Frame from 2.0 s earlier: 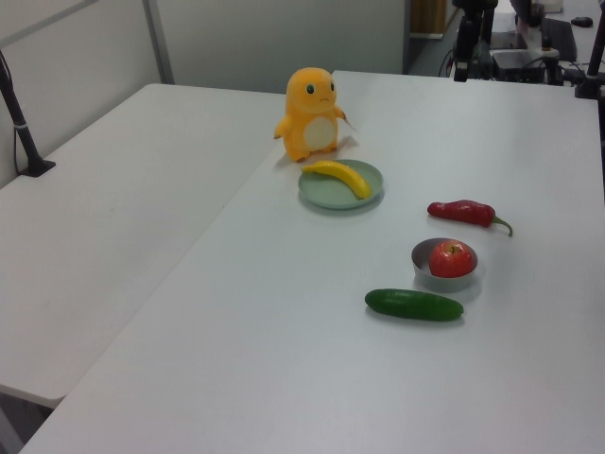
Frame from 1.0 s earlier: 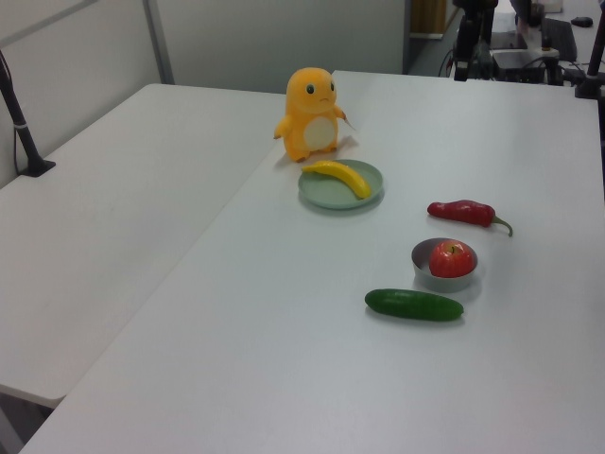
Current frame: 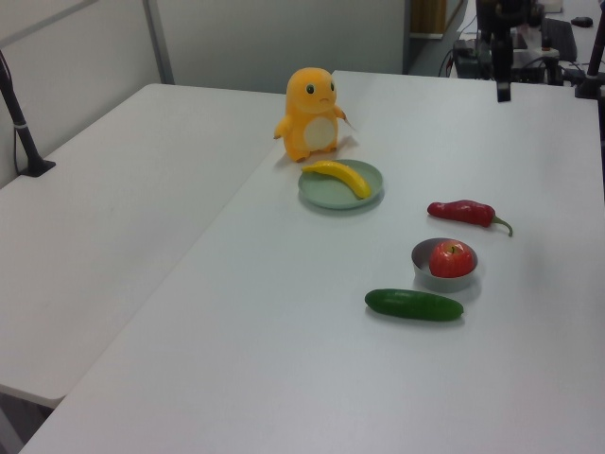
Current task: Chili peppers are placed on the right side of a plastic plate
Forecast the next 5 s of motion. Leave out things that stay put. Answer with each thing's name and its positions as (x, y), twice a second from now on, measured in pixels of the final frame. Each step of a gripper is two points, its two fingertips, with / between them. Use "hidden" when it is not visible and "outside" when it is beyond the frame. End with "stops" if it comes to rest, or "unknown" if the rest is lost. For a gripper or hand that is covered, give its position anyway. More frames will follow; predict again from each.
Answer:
red chili pepper: (467, 214) (467, 214) (467, 214) (467, 214) (467, 214) (468, 212) (469, 213) (467, 204) (462, 155) (435, 106) (411, 98)
gripper: (506, 87)/(506, 103) (524, 133)/(527, 151) (509, 169)/(511, 190) (488, 182)/(487, 204) (477, 198)/(476, 221) (477, 207)/(476, 223) (476, 212)/(476, 221) (475, 206)/(475, 215) (471, 164)/(470, 172) (445, 107)/(442, 114) (421, 100)/(418, 106)

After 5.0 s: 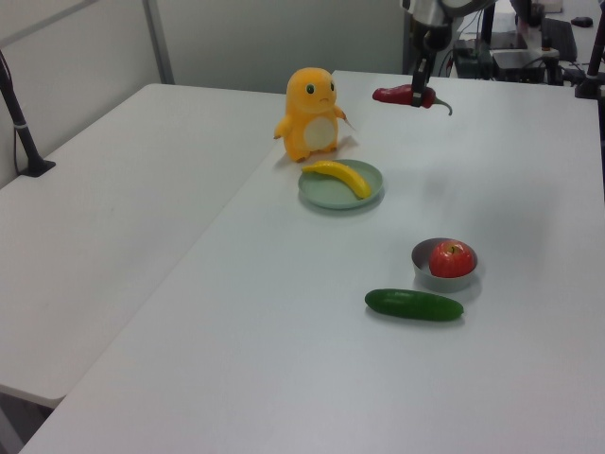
red chili pepper: (409, 97) (383, 118) (370, 138) (365, 151) (365, 157) stops
gripper: (419, 101)/(417, 107) (391, 122)/(388, 129) (376, 144)/(373, 151) (374, 144)/(369, 158) (372, 127)/(365, 147) (395, 77)/(387, 94) (464, 24)/(448, 35) (500, 16)/(483, 26) (483, 51)/(468, 65) (464, 62)/(454, 78) (463, 61)/(456, 77)

